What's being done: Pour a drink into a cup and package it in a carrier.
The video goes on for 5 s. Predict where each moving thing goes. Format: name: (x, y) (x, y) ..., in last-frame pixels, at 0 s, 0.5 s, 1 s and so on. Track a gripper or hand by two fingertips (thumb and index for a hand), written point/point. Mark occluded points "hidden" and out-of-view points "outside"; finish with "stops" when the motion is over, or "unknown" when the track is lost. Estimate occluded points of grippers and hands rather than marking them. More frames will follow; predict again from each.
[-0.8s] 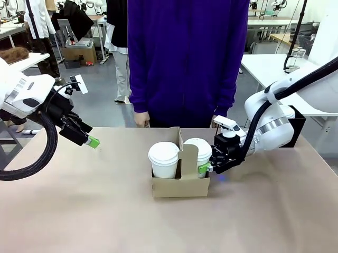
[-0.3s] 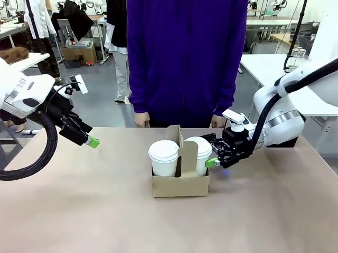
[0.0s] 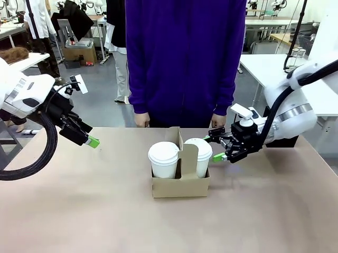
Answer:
brown cardboard cup carrier: (181, 169) (181, 169) (181, 169) (181, 169) (181, 167) (182, 163) (182, 160) (221, 129) (261, 98) (300, 67) (302, 67)
white lidded paper cup: (164, 163) (164, 163) (164, 163) (164, 163) (166, 159) (169, 153) (172, 147) (212, 118) (252, 89) (293, 60) (296, 61)
white lidded paper cup: (198, 160) (198, 160) (198, 160) (198, 160) (198, 158) (200, 154) (201, 150) (237, 120) (274, 90) (310, 60) hidden
hand on the left: (148, 125)/(144, 129) (148, 126)/(145, 129) (148, 126)/(145, 129) (148, 126)/(145, 129) (159, 125)/(155, 128) (177, 124)/(172, 127) (194, 123)/(189, 126) (234, 96)/(231, 101) (275, 70)/(273, 75) (315, 44)/(315, 49) (287, 68)/(289, 72)
hand on the right: (213, 126)/(217, 129) (214, 126)/(217, 129) (214, 126)/(217, 129) (214, 126)/(217, 129) (211, 121)/(214, 123) (207, 111)/(208, 114) (203, 101)/(202, 104) outside outside outside outside
robot's right gripper: (199, 145)/(212, 160) (235, 136)/(240, 148) (290, 136)/(288, 143) (299, 143)/(294, 149) stops

